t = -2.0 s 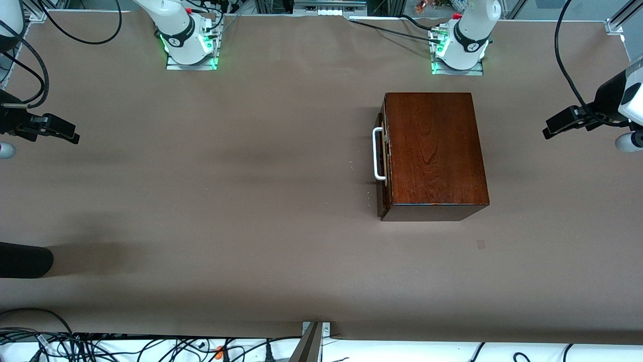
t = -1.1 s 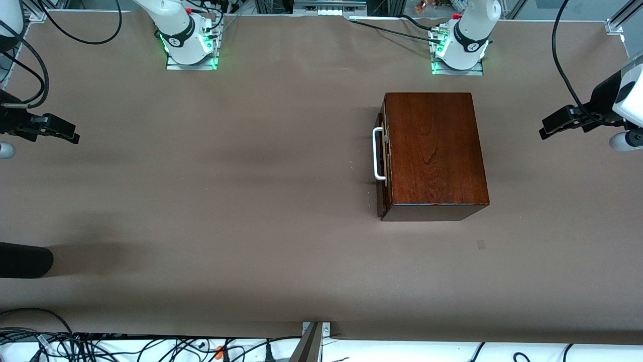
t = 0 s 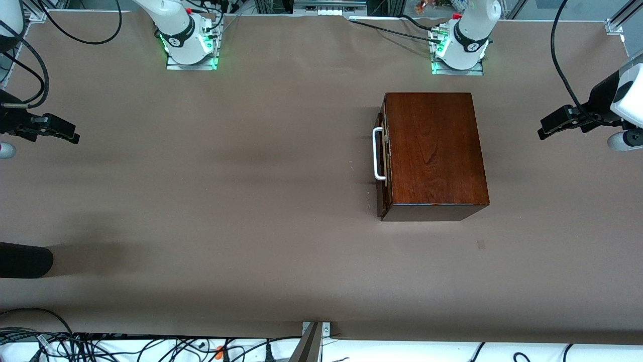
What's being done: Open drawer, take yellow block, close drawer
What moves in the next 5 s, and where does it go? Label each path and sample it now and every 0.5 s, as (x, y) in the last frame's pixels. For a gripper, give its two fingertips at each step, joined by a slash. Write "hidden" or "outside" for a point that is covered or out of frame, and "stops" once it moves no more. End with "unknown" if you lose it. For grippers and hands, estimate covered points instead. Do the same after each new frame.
robot's left gripper: (541, 135)/(580, 129) (541, 135)/(580, 129) (541, 135)/(580, 129) (541, 135)/(580, 129) (541, 135)/(580, 129) (541, 135)/(580, 129) (541, 135)/(580, 129) (539, 135)/(579, 129) (540, 143)/(579, 137) (530, 140)/(573, 137) (464, 134)/(505, 135)

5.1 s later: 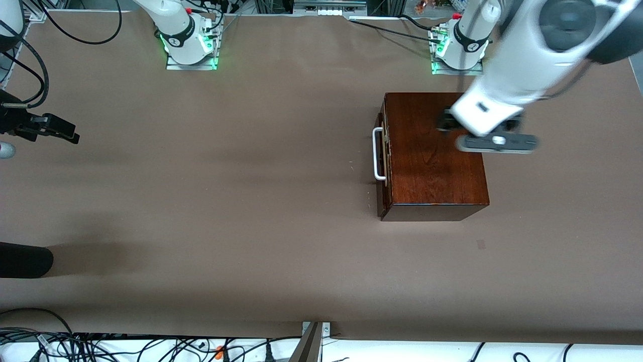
robot's left gripper: (445, 132)/(485, 133) (386, 128)/(423, 128) (336, 119)/(369, 118) (337, 134)/(367, 134) (343, 139)/(372, 140) (349, 143)/(377, 145) (349, 146)/(377, 148) (348, 148)/(376, 150) (346, 151)/(374, 153) (344, 151)/(371, 154) (335, 150)/(363, 153)

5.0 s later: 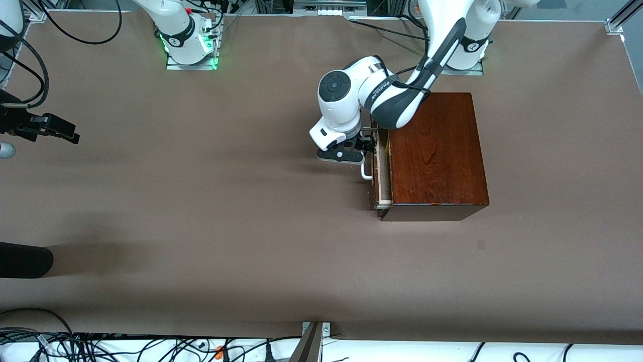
wooden drawer with white handle: (412, 154) (404, 154) (396, 154) (389, 154) stops
yellow block: (395, 144) (387, 144) (380, 144) (374, 144) (371, 144) stops
robot's left gripper: (336, 150)/(363, 153) (329, 149)/(356, 152) (321, 149)/(348, 152) (315, 148)/(341, 152) (314, 148)/(340, 152) (311, 148)/(337, 152) (311, 143)/(337, 147) (311, 141)/(338, 144) (316, 136)/(344, 139) (322, 125)/(353, 126) (367, 127)/(404, 127)
robot's right gripper: (38, 137)/(76, 140) (38, 137)/(76, 140) (38, 137)/(76, 140) (38, 137)/(76, 140) (38, 137)/(76, 140) (38, 137)/(76, 140) (38, 137)/(76, 140) (38, 137)/(76, 140) (38, 137)/(76, 140) (38, 137)/(76, 140) (51, 136)/(86, 143)

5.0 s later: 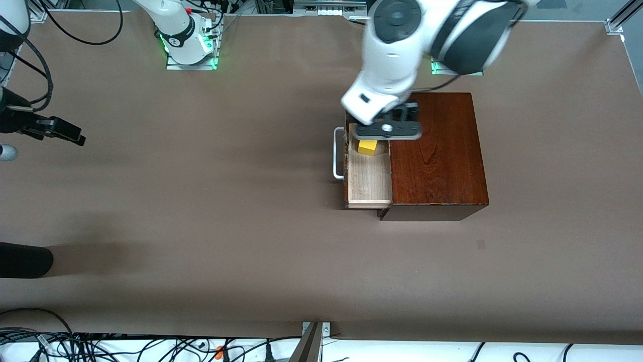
yellow block: (368, 144) (368, 144) (368, 144) (368, 144) (368, 144) (368, 144) (368, 144) (367, 142) (364, 133) (303, 140) (222, 149)
robot's left gripper: (362, 127)/(398, 126) (421, 129)/(461, 129) (485, 119)/(526, 117) (530, 130)/(569, 125) (541, 132)/(579, 127) (562, 133)/(600, 126) (576, 134)/(615, 126) stops
robot's right gripper: (46, 136)/(83, 142) (143, 120)/(170, 140) (245, 102)/(257, 132) (320, 105)/(321, 136) (363, 119)/(356, 147) (371, 131)/(365, 157) (372, 130)/(367, 155) (370, 138)/(367, 153) (369, 126)/(366, 143) (307, 130)/(311, 149) (206, 141)/(219, 156)

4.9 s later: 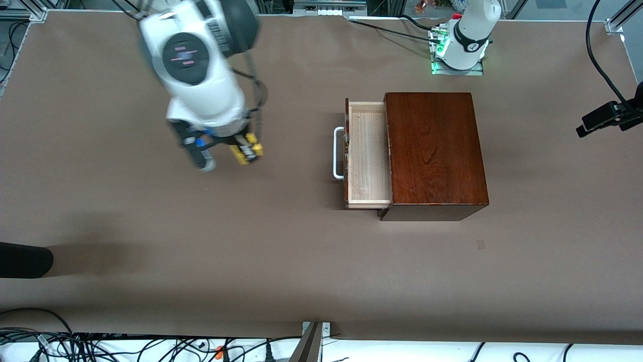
yellow block: (246, 149) (140, 149) (124, 163) (134, 158) (157, 162) stops
robot's right gripper: (233, 141)/(245, 158) (129, 144)/(146, 154) (116, 161)/(133, 163) (128, 156)/(143, 157) (150, 161)/(165, 161) (145, 163)/(167, 163) (107, 165)/(135, 166) (77, 141)/(114, 141) (54, 124)/(92, 125) stops

